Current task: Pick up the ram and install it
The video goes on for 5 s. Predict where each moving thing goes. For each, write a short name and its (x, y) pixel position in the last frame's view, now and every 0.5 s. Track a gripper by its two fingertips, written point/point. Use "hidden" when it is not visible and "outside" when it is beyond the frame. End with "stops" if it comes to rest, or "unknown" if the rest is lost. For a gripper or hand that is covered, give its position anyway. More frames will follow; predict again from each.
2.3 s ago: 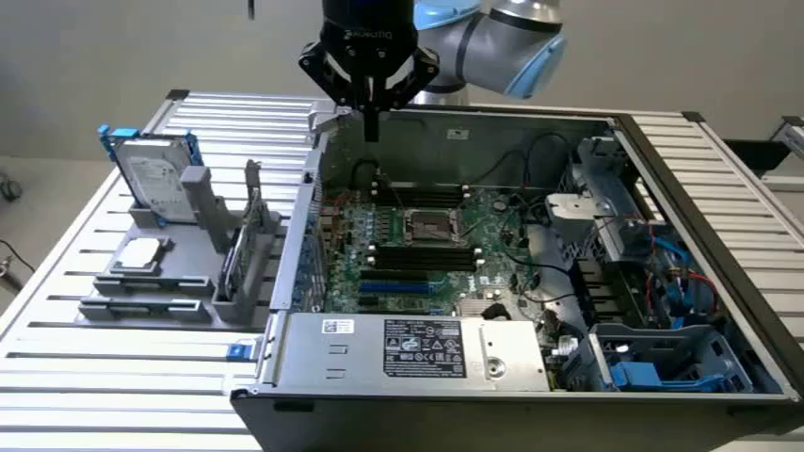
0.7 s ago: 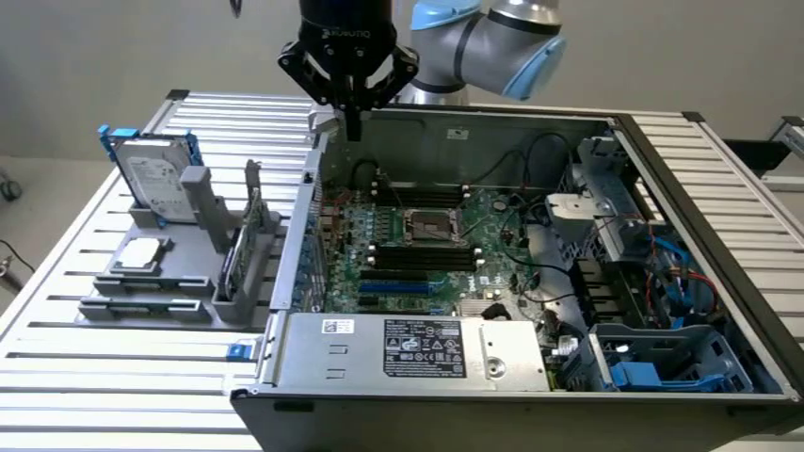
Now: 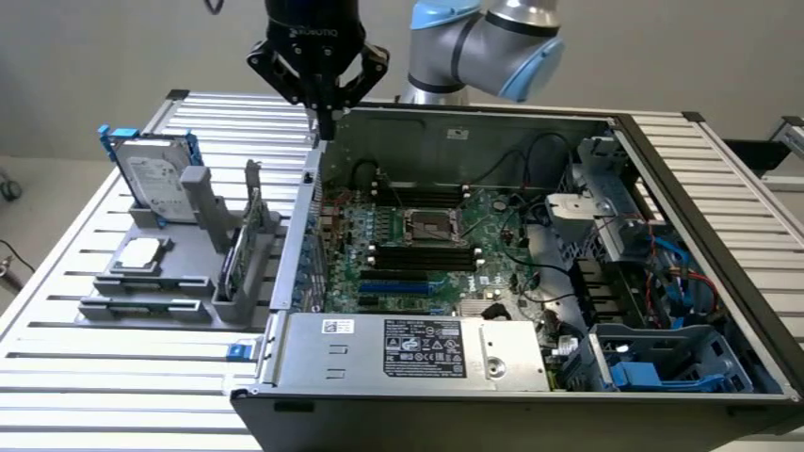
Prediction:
gripper: (330, 134)/(329, 133) (308, 133)/(308, 133) (286, 133)/(286, 133) (265, 133)/(264, 133) (243, 133)/(242, 133) (219, 135)/(219, 135) (196, 137)/(196, 137) (173, 139)/(173, 139) (150, 141)/(150, 141) (133, 145)/(132, 145) (126, 148)/(125, 148)

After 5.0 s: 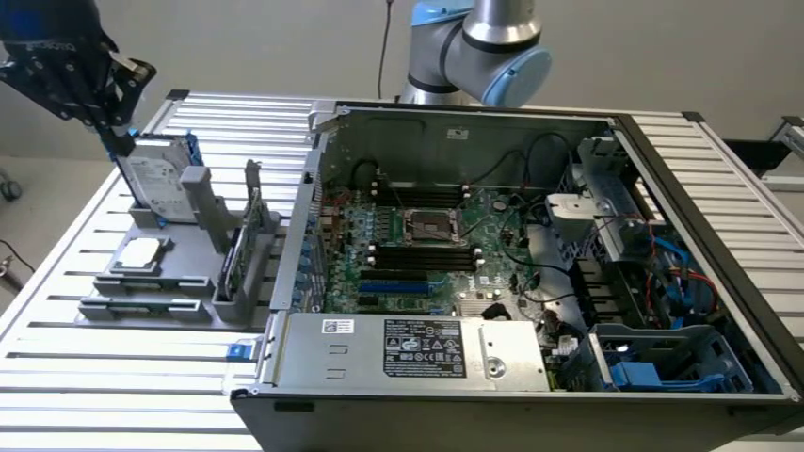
gripper: (126, 148)/(125, 148) (121, 153)/(121, 153) (116, 160)/(116, 160) (113, 169)/(112, 169) (110, 176)/(109, 176) (103, 182)/(103, 182) (94, 184)/(94, 184) stops

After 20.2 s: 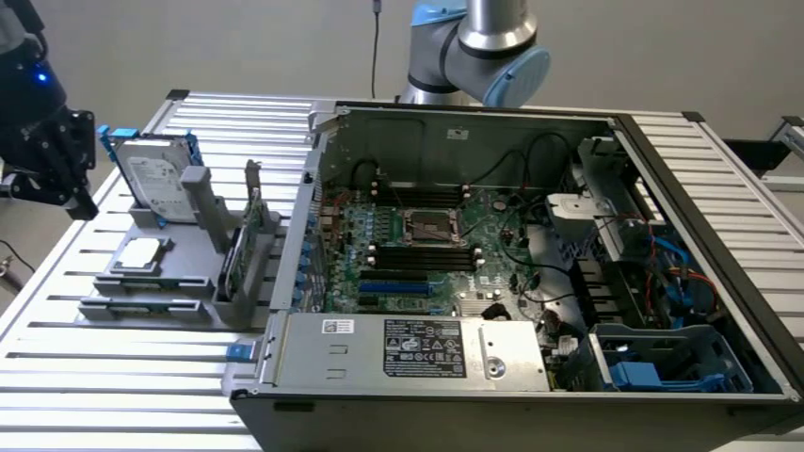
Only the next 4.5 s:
gripper: (86, 215)/(85, 215) (84, 215)/(84, 215) (81, 215)/(80, 215) (78, 218)/(77, 219) (72, 227)/(72, 228) (75, 232)/(75, 232) (81, 236)/(81, 237) (89, 239)/(83, 248) (97, 241)/(85, 260) (102, 245)/(89, 269)

